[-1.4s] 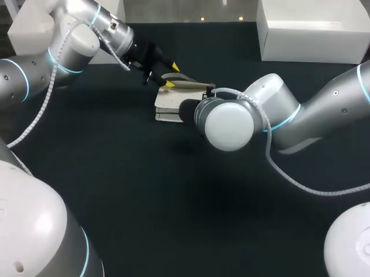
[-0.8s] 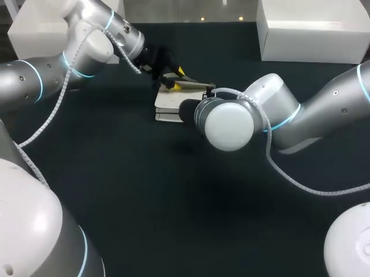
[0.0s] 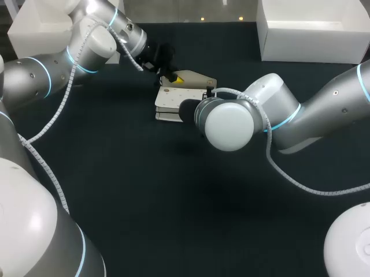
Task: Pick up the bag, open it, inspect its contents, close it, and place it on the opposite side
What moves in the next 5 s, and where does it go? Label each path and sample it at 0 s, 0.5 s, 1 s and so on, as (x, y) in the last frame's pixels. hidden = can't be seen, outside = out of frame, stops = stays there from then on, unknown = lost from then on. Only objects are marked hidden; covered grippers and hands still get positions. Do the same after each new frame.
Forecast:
small white handbag: (185, 98) (184, 93) (184, 88) (182, 82) (180, 81) (180, 81) (182, 74) stops
robot's left gripper: (180, 78) (180, 78) (179, 68) (176, 55) (173, 53) (173, 54) (173, 47) stops
robot's right gripper: (203, 108) (203, 108) (206, 95) (204, 80) (205, 72) (205, 67) (200, 59) (199, 61) (197, 67) (198, 76) (201, 69)

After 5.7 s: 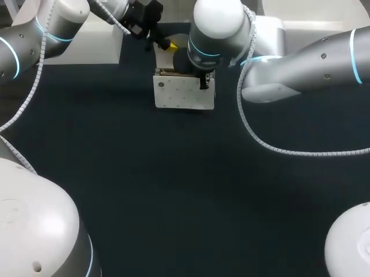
small white handbag: (184, 74) (185, 74) (186, 74) (186, 74) (186, 74) (187, 74) (187, 74) (186, 75) (185, 76) (186, 80) (186, 85)
robot's left gripper: (174, 45) (174, 46) (174, 47) (175, 47) (175, 47) (175, 47) (175, 47) (174, 47) (176, 45) (176, 56) (175, 63)
robot's right gripper: (199, 71) (201, 77) (200, 77) (199, 78) (199, 79) (199, 79) (199, 79) (200, 66) (205, 60) (206, 69) (202, 85)

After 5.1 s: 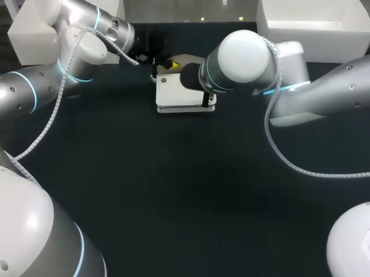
small white handbag: (186, 85) (185, 84) (184, 88) (183, 92) (183, 93) (182, 93) (182, 92) (183, 94) stops
robot's left gripper: (175, 63) (175, 60) (177, 66) (177, 71) (177, 72) (178, 73) (178, 73) (177, 79) (176, 79) (175, 73) (173, 87)
robot's right gripper: (203, 84) (201, 85) (200, 98) stops

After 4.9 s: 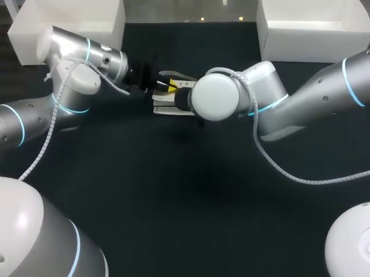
robot's left gripper: (173, 85) (173, 86) (174, 85) (171, 86) (174, 85) (174, 85) (171, 86) (173, 87) (171, 86) (171, 82) (162, 75)

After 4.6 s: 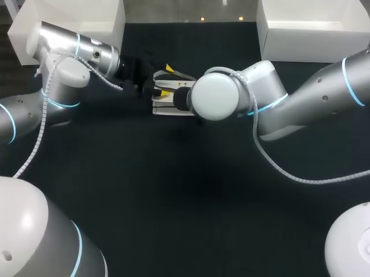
robot's left gripper: (169, 81) (161, 74) (152, 73) (150, 70) (153, 70) (150, 66) (145, 64) (147, 69) (145, 76) (150, 78) (153, 80)
robot's right gripper: (199, 99) (203, 91) (206, 79) (209, 75) (213, 72) (224, 66) (224, 67) (223, 66) (221, 75) (219, 80) (215, 82)

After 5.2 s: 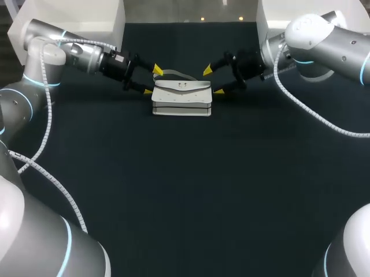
small white handbag: (182, 96) (182, 96) (182, 96) (182, 95) (182, 96) (182, 97) (182, 97) (182, 97) (180, 96) (164, 94) (158, 93)
robot's left gripper: (155, 81) (158, 84) (158, 84) (156, 85) (156, 85) (156, 86) (151, 87) (150, 92) (152, 93) (137, 90) (131, 87)
robot's right gripper: (212, 82) (209, 84) (207, 86) (207, 87) (208, 87) (208, 88) (220, 84) (233, 82) (239, 83) (254, 80) (254, 80)

